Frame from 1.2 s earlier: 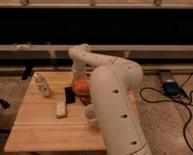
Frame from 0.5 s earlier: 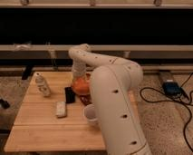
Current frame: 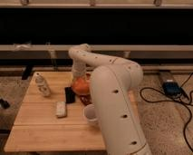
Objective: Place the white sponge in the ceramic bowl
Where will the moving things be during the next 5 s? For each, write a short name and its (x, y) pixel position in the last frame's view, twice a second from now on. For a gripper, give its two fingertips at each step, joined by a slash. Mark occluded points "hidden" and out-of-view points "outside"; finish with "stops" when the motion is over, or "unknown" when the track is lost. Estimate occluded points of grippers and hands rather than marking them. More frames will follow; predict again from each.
white sponge: (61, 109) (61, 109) (61, 109) (61, 109) (61, 109) (61, 109) (61, 109) (61, 109) (61, 109) (61, 107) (64, 99)
robot's right gripper: (71, 85)/(85, 83) (71, 85)/(85, 83) (71, 85)/(85, 83) (70, 86)/(84, 83) (60, 97)/(76, 91) (47, 113)/(64, 105) (48, 115)/(64, 107) (52, 112)/(67, 105) (53, 112)/(68, 105) (58, 109)/(64, 107) (61, 98)/(62, 98)

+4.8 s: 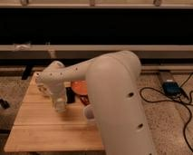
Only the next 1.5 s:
white sponge: (60, 104) (69, 92) (78, 79) (82, 80)
robot's right gripper: (60, 104)/(61, 104) (65, 88)/(67, 88) (73, 79)/(83, 77) (74, 82)/(92, 80)

